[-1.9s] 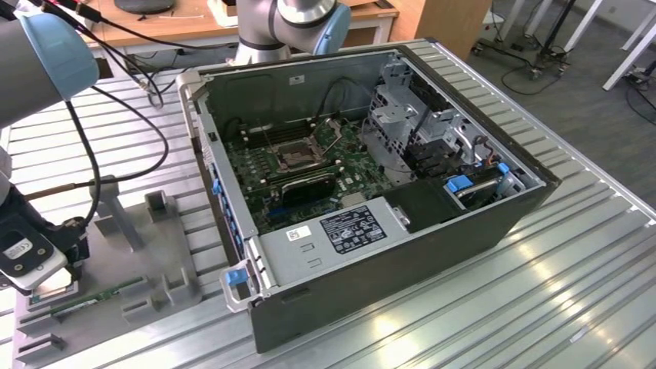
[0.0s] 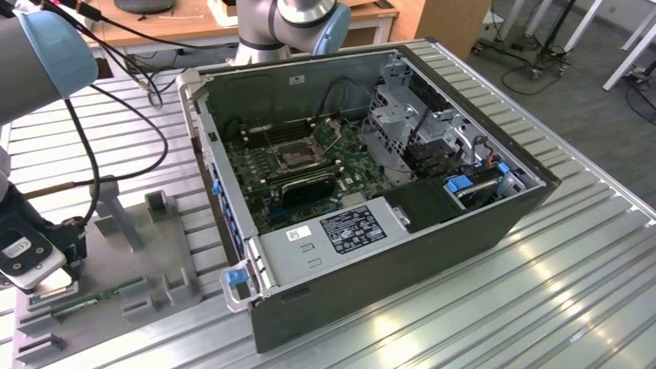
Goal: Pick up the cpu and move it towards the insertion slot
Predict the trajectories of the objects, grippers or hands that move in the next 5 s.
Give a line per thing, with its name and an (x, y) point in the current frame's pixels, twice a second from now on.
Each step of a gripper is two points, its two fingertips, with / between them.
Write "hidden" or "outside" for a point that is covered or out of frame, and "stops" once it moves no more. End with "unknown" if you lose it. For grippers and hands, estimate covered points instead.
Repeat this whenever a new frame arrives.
silver square CPU: (52, 281) (52, 281) (52, 280) (51, 279) (48, 275) (44, 272) (40, 268) (36, 265) (32, 262) stops
gripper: (122, 314)/(86, 327) (121, 314)/(86, 327) (121, 314)/(86, 327) (121, 313)/(85, 326) (119, 311)/(83, 324) (117, 308)/(80, 321) (115, 305)/(78, 319) (113, 303)/(75, 316) (111, 300)/(72, 313) (109, 297)/(70, 310) (107, 295)/(68, 309)

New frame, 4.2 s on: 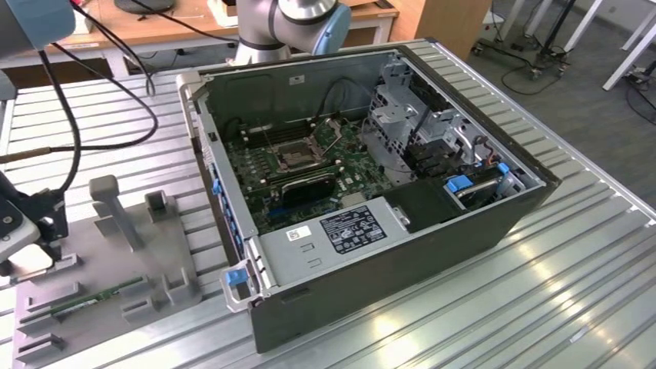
silver square CPU: (31, 260) (29, 259) (28, 258) (26, 257) (25, 255) (22, 253) (19, 250) (16, 247) (12, 244) stops
gripper: (110, 299)/(71, 312) (108, 296)/(69, 309) (107, 295)/(68, 308) (107, 295)/(68, 308) (107, 295)/(67, 308) (106, 293)/(66, 307) (104, 291)/(63, 304) (102, 288)/(61, 302) (100, 285)/(58, 299) stops

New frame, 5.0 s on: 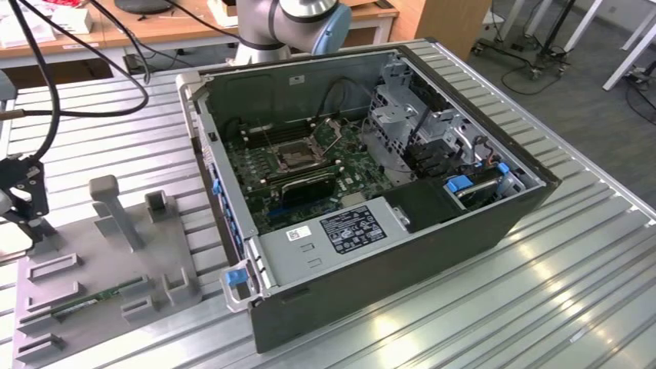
silver square CPU: (9, 241) (8, 239) (6, 237) (4, 234) (2, 232) (0, 230) (0, 229) (0, 228) (0, 227) stops
gripper: (98, 283)/(56, 297) (98, 282)/(56, 296) (97, 281)/(54, 295) (95, 279)/(52, 293) (94, 277)/(50, 291) (92, 275)/(49, 289) (92, 274)/(48, 288) (92, 274)/(48, 288) (91, 273)/(47, 287) stops

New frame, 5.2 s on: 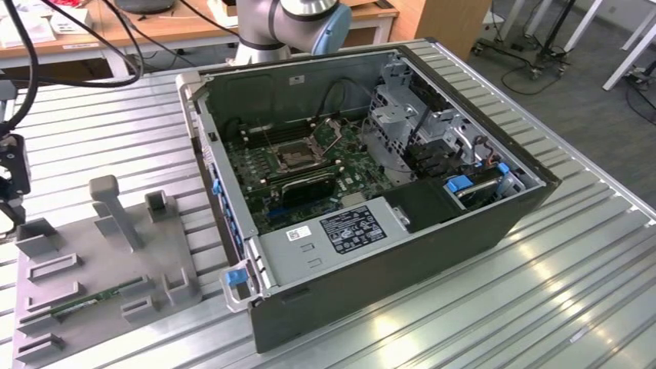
gripper: (87, 268)/(42, 283) (86, 266)/(40, 280) (84, 265)/(38, 279) (83, 262)/(36, 277) (81, 260)/(34, 274) (79, 257)/(31, 271) (78, 255)/(29, 270) stops

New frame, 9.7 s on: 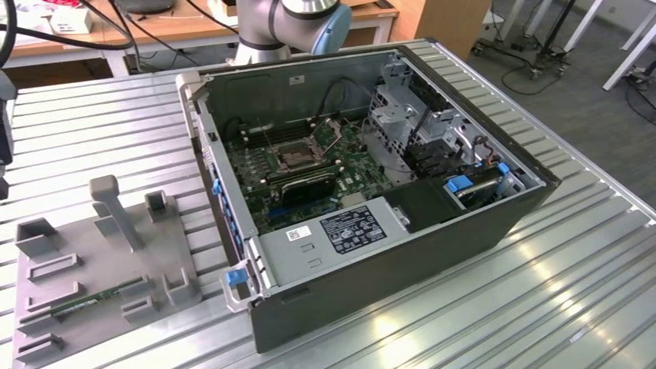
silver square CPU: hidden hidden hidden (0, 193) (0, 191) (4, 190) (11, 189) (18, 187) (26, 186) (33, 185) (40, 183)
gripper: (79, 248)/(30, 263) (82, 248)/(34, 262) (87, 246)/(39, 260) (92, 245)/(45, 259) (98, 243)/(51, 257) (105, 241)/(59, 255) (112, 239)/(66, 253) (118, 238)/(73, 251) (125, 236)/(80, 249) (131, 234)/(87, 247) (137, 232)/(93, 245)

